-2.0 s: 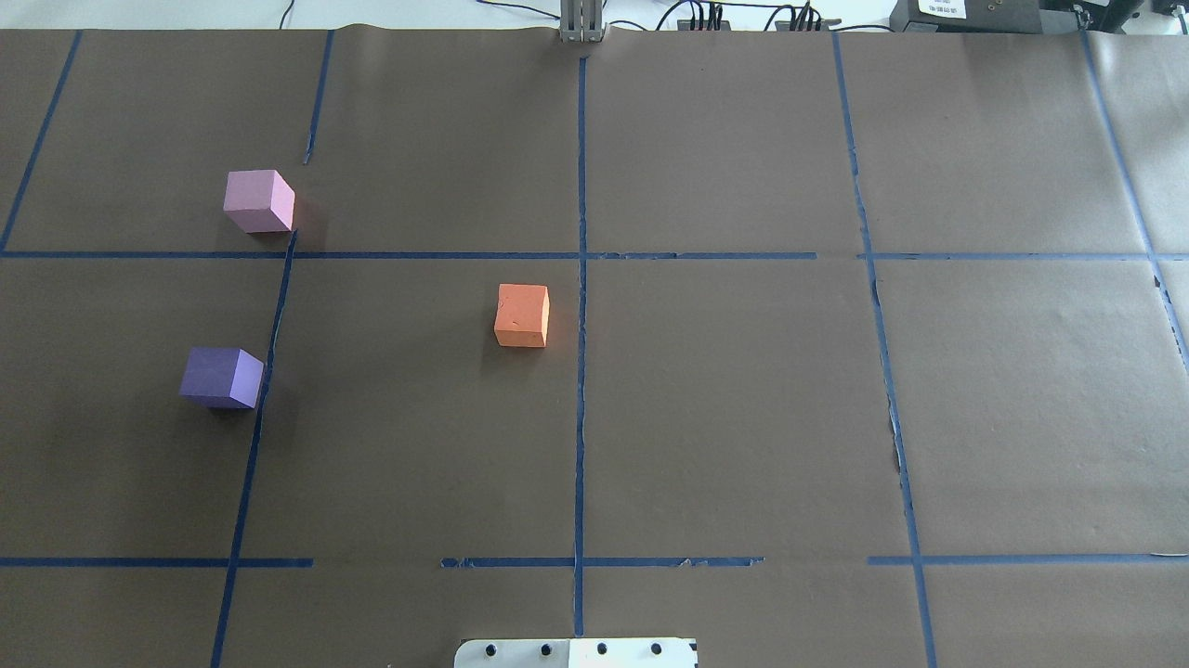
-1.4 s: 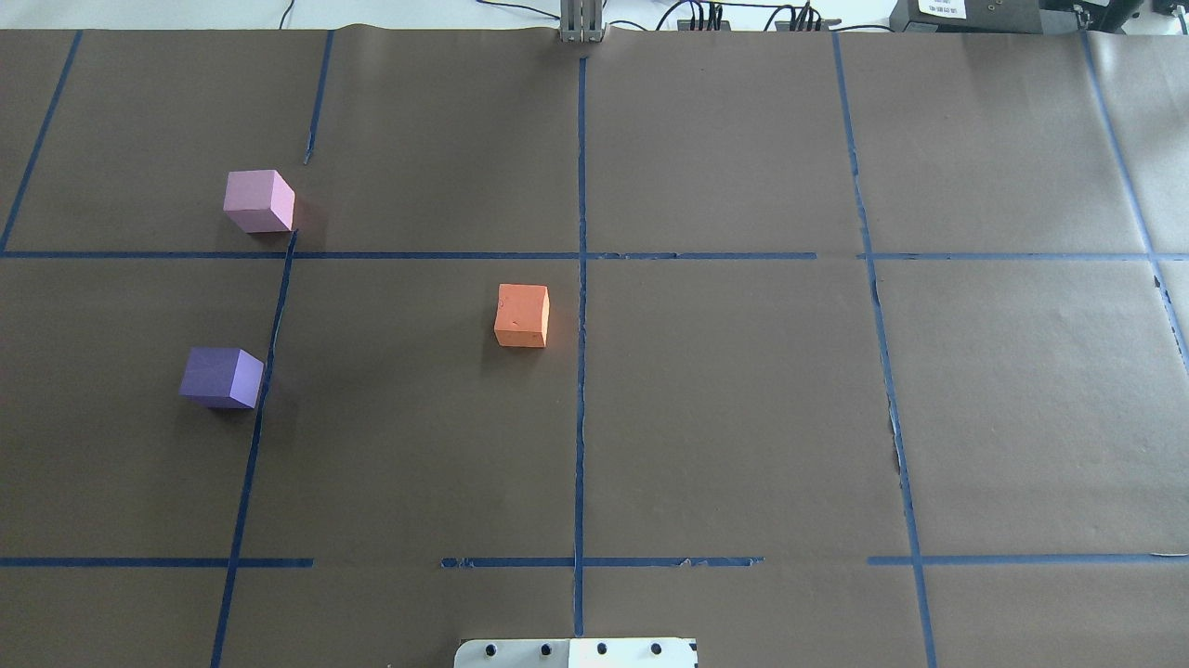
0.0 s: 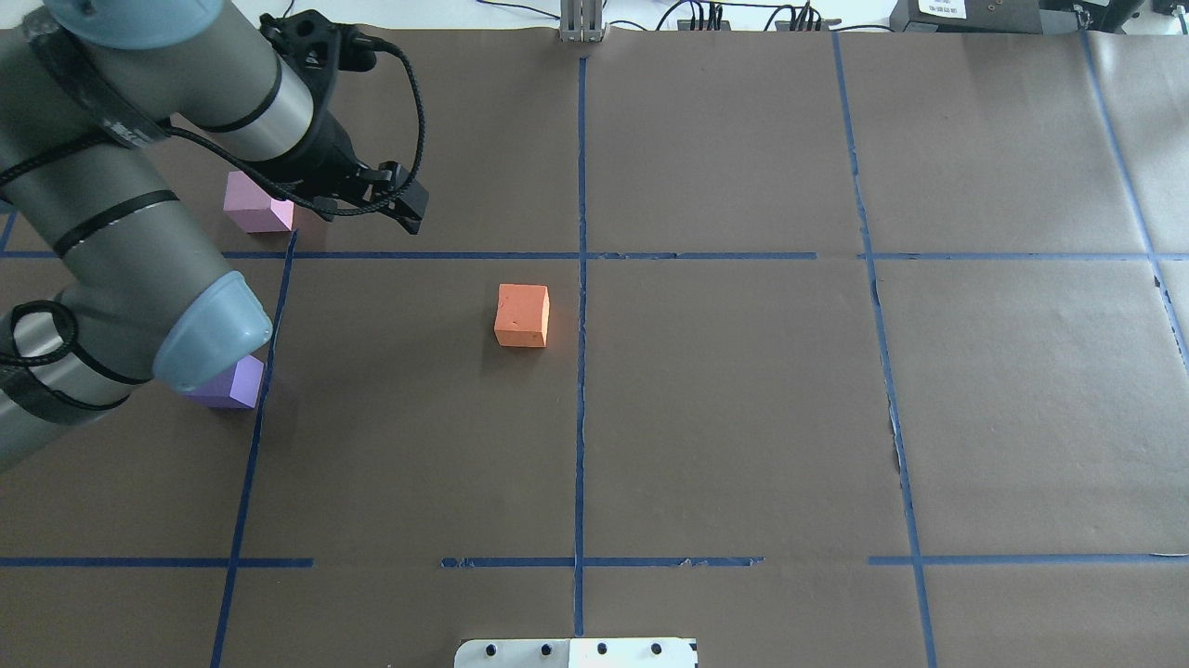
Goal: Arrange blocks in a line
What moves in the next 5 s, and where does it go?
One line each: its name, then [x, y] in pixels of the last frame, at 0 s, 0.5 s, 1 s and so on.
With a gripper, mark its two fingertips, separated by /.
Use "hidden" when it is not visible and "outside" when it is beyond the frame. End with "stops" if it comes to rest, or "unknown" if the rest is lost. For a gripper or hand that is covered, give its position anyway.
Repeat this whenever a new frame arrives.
orange block: [522, 315] [522, 315] [522, 315] [522, 315] [522, 315] [522, 315] [522, 312] [521, 300] [481, 290] [388, 283] [294, 277]
black robot gripper: [327, 221]/[414, 232] [401, 269]/[487, 274] [454, 303]/[539, 304] [471, 314]/[554, 315] [478, 317]/[559, 317] [480, 317]/[559, 317] [483, 313]/[557, 313] [489, 299]/[551, 299] [453, 288]/[509, 288] [358, 281]/[414, 282] [263, 273]/[319, 275]

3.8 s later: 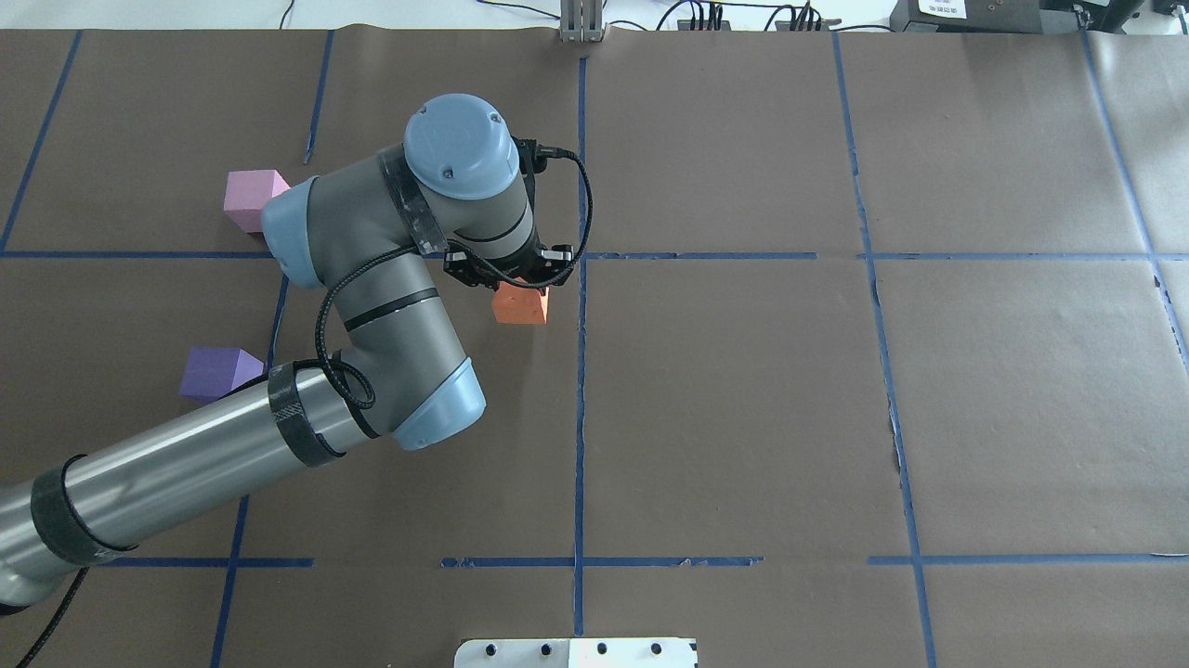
orange block: [520, 293] [427, 286] [333, 279] [241, 273] [235, 280] [237, 283] stops
black robot gripper: [492, 291]/[548, 291] [398, 284]/[453, 284] [303, 276]/[358, 278] [210, 269]/[265, 271] [203, 276]/[259, 280] [201, 278]/[264, 281] [200, 280]/[270, 281] [193, 273]/[270, 273] [171, 241]/[251, 238] outside outside

